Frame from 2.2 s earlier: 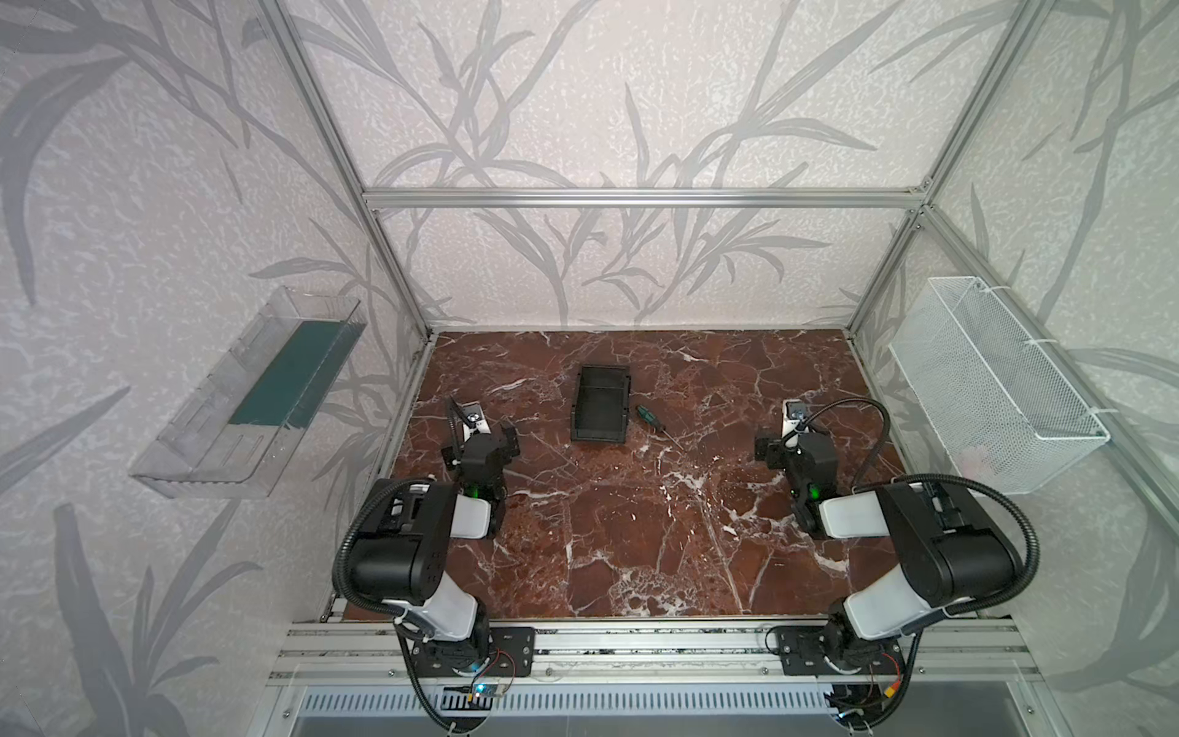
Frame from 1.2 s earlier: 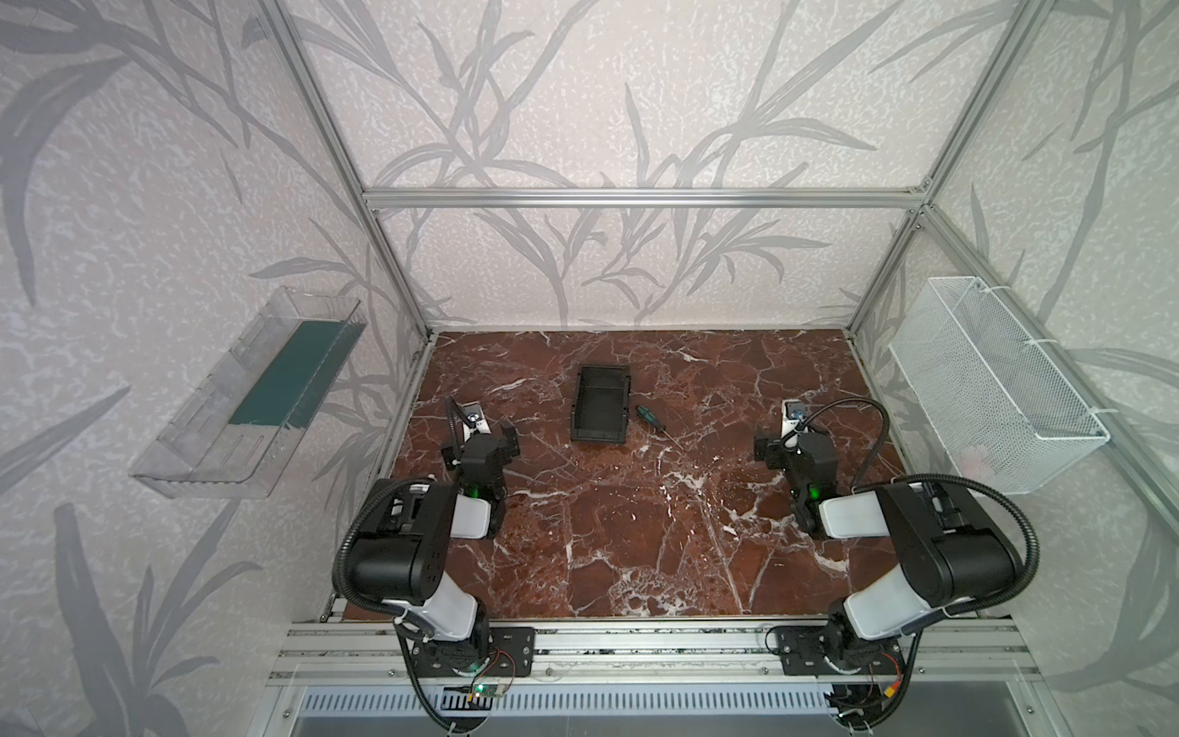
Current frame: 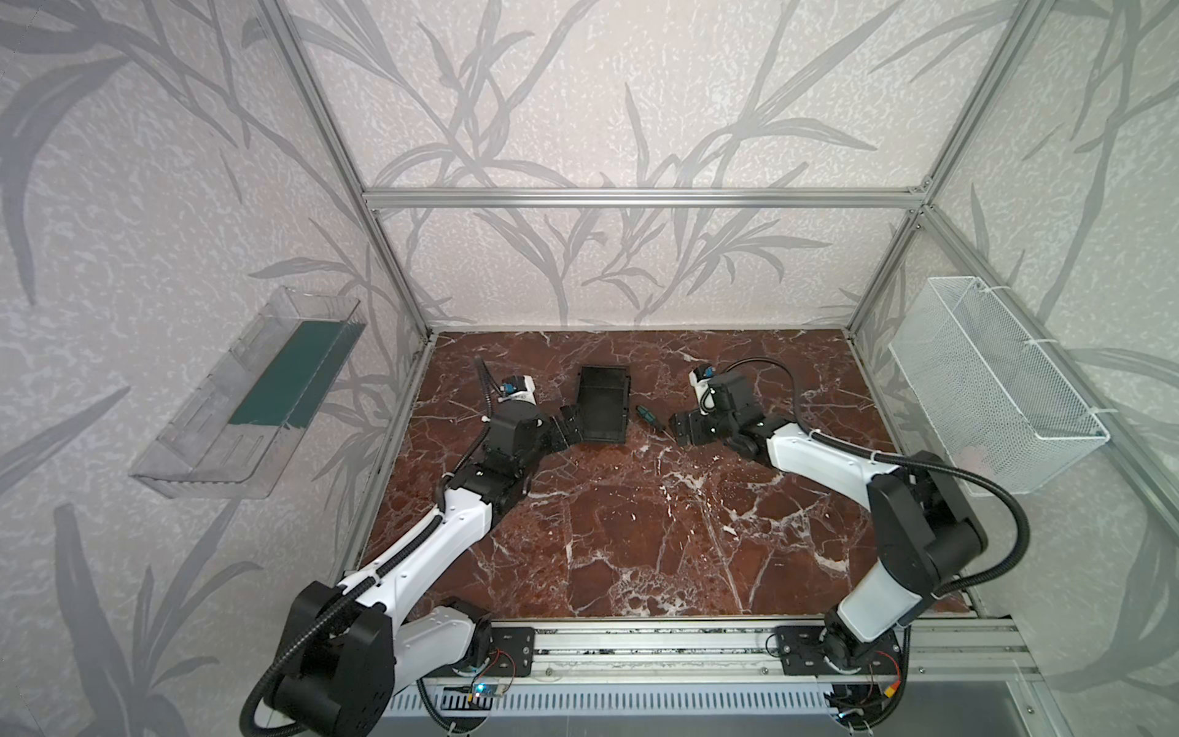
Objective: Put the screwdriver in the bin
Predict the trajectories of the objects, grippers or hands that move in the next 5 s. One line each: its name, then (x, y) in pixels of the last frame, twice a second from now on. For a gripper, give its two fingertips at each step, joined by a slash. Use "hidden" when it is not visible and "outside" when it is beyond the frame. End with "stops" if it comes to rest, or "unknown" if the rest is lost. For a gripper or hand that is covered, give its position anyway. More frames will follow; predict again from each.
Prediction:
green-handled screwdriver: (654, 424) (654, 424) (655, 425) (651, 401) (621, 368) (590, 382) (588, 394) (590, 398) (592, 402) stops
left gripper: (562, 405)/(580, 435) (560, 405)/(577, 431) (558, 405)/(575, 429) (556, 398)/(576, 419) (548, 389)/(574, 404) (543, 384)/(571, 398) (545, 380)/(573, 394) (544, 386)/(572, 400) (537, 386)/(565, 400) stops
right gripper: (669, 429)/(685, 409) (653, 425)/(668, 411) (646, 422)/(658, 414) (645, 399)/(654, 394) (617, 370)/(627, 364) (586, 382)/(595, 377) (583, 392)/(592, 386) (584, 397)/(594, 391) (586, 400)/(596, 394) (588, 404)/(600, 397) (589, 403)/(607, 393)

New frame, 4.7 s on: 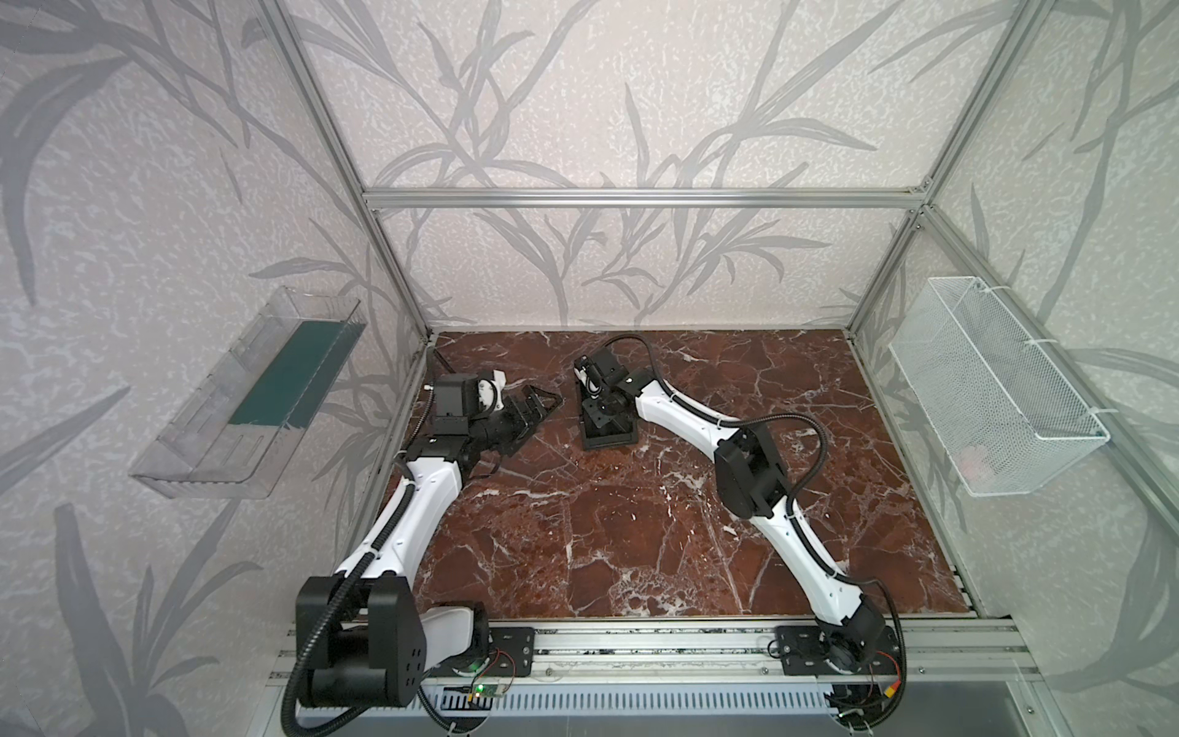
left gripper: (529, 385)/(560, 396) (527, 385)/(560, 398) (524, 385)/(557, 398) (519, 388)/(548, 401) (477, 420)/(504, 438) (431, 463)/(482, 453) (425, 454)/(486, 437) (443, 441)/(504, 427) (453, 437)/(511, 427) stops
right gripper: (589, 405)/(602, 398) (588, 401)/(610, 390) (658, 384)/(684, 373) (739, 425)/(783, 416) (749, 432)/(810, 424) (748, 433)/(812, 428) (746, 433)/(812, 429) (753, 430)/(818, 429) stops

